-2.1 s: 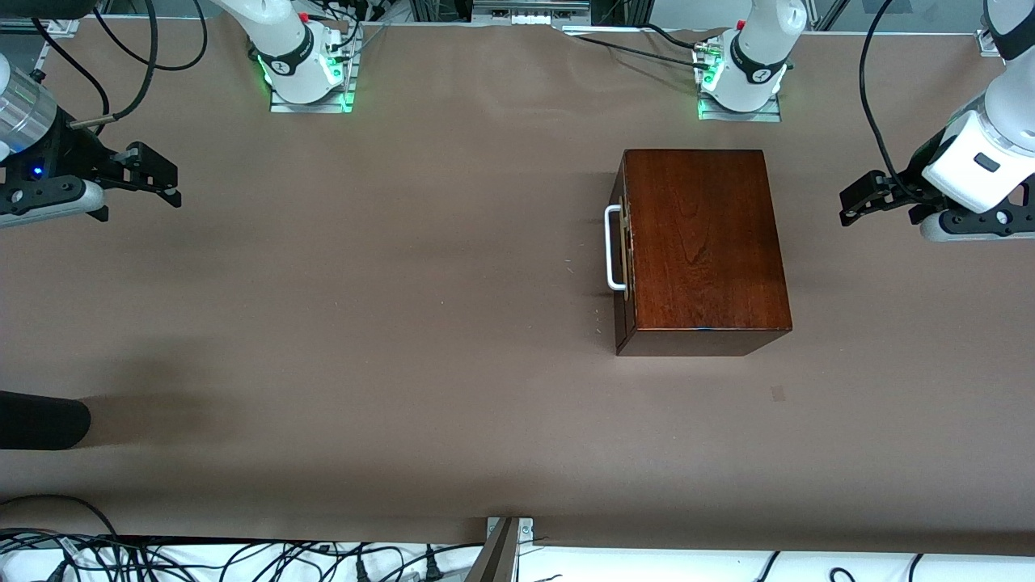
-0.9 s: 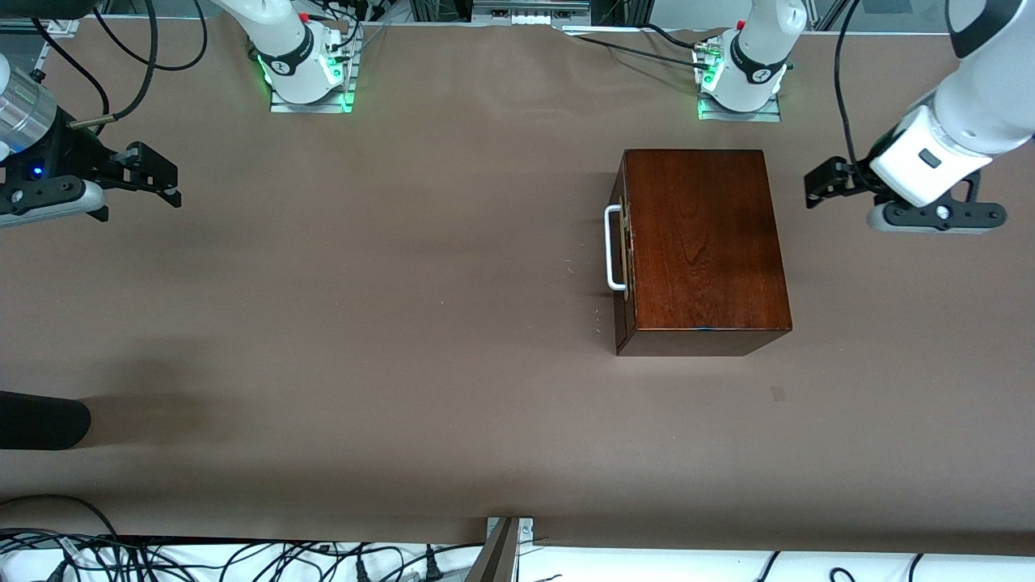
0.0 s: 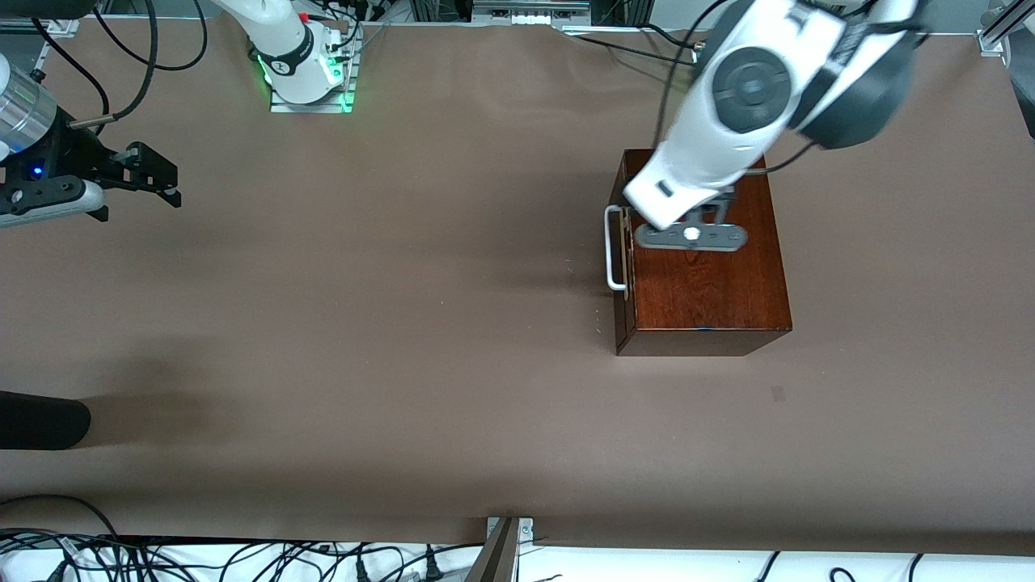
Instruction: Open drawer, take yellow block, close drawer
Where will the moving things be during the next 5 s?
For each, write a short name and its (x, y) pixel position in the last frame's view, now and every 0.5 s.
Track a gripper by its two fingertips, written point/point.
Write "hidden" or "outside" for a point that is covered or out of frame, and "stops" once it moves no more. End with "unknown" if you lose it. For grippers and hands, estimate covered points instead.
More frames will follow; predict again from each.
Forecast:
wooden drawer with white handle: (687, 249) (687, 249) (687, 249) (687, 249) (687, 249) (686, 249) (677, 249) (655, 249) (645, 249) stops
robot's left gripper: (637, 208)/(695, 210) (581, 224)/(634, 226) (570, 232)/(617, 229) (577, 242)/(621, 238) (578, 247)/(622, 242) (574, 252)/(616, 247) (559, 255)/(602, 249) (531, 254)/(575, 250) (521, 254)/(565, 251) (515, 254)/(559, 251) (524, 244)/(572, 240)

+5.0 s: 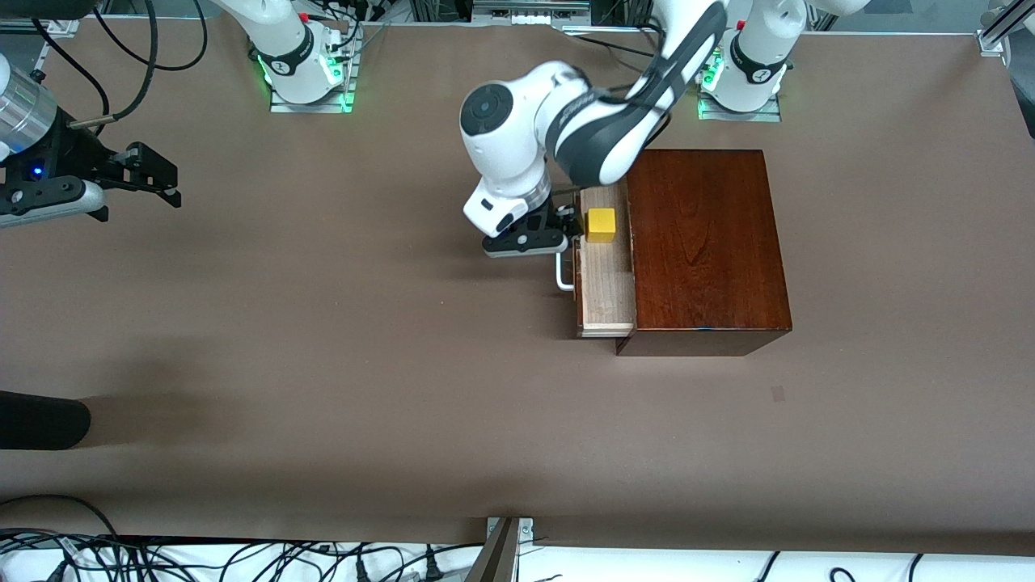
yellow block: (602, 225) (602, 225) (602, 225) (602, 225) (602, 225) (602, 225) (602, 225) (601, 227) (601, 230) (606, 219) (557, 235)
robot's left gripper: (524, 244)/(571, 240) (629, 246)/(689, 244) (771, 237)/(836, 239) (840, 215)/(905, 219) (861, 223)/(926, 226) (861, 211)/(924, 211) stops
robot's right gripper: (109, 215)/(176, 203) (117, 221)/(183, 208) (166, 221)/(229, 202) (330, 205)/(380, 171) (512, 182)/(538, 138) (589, 197)/(597, 154) (603, 225)/(602, 186) (604, 241)/(601, 202) (604, 247)/(601, 217) (606, 240)/(604, 217) (583, 228)/(587, 202)

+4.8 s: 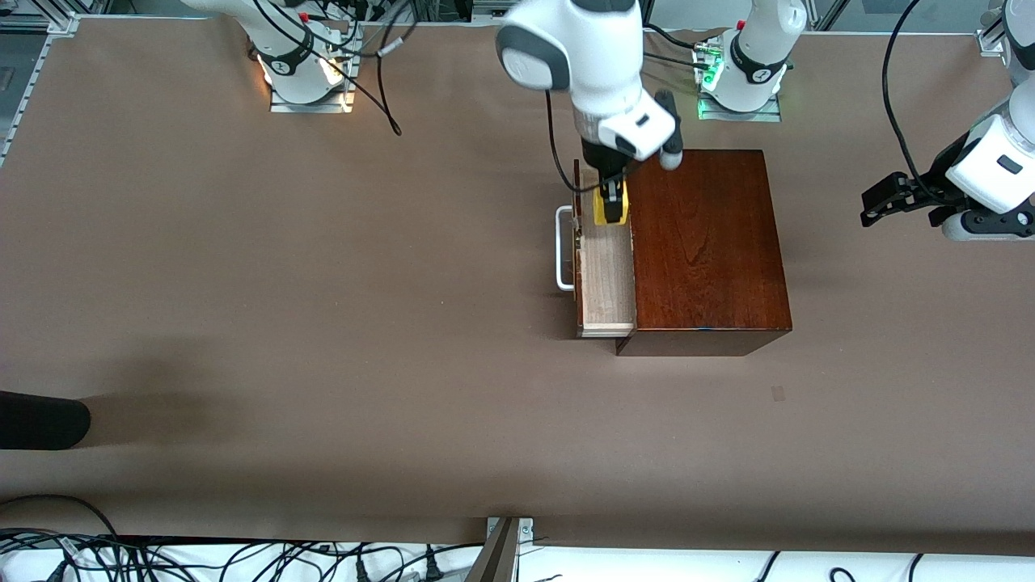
wooden drawer with white handle: (640, 249) (640, 249) (640, 249) (640, 249) (640, 249) (640, 249) (657, 249) (678, 249) (687, 249) stops
yellow block: (611, 205) (492, 270) (355, 312) (276, 306) (283, 296) (289, 302) (294, 303) stops
robot's left gripper: (866, 219)/(930, 218) (846, 205)/(909, 207) (734, 164)/(788, 190) (622, 127)/(651, 175) (532, 166)/(548, 217) (524, 220)/(520, 265) (565, 227)/(560, 271) (593, 234)/(590, 277) stops
robot's right gripper: (612, 220)/(610, 196) (508, 273)/(522, 245) (323, 332)/(353, 306) (245, 306)/(277, 293) (272, 300)/(300, 294) (275, 307)/(301, 304) (281, 307)/(306, 306) (263, 312)/(307, 310) (226, 296)/(276, 293) (200, 274)/(254, 270) (155, 227)/(217, 221)

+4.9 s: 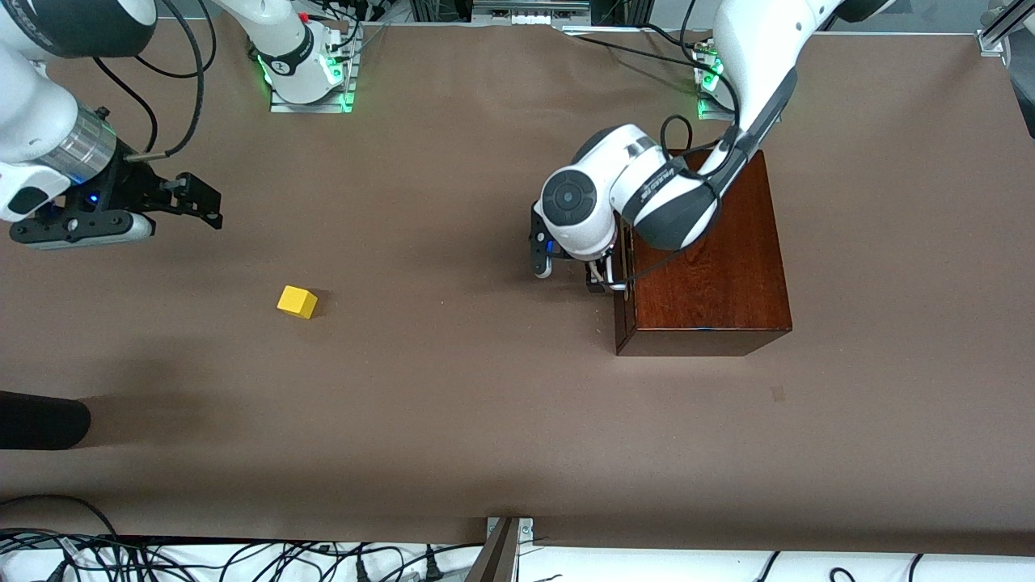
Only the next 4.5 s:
robot's left gripper: (600, 234)/(601, 279) (603, 213)/(614, 264) (731, 225)/(763, 278) (819, 216)/(869, 265) (850, 191)/(915, 226) (859, 189)/(923, 204) (867, 197)/(939, 209) (839, 211)/(903, 221) (853, 219)/(915, 213) (854, 214)/(918, 208)
robot's right gripper: (156, 230)/(217, 225) (161, 223)/(223, 216) (134, 217)/(200, 211) stops

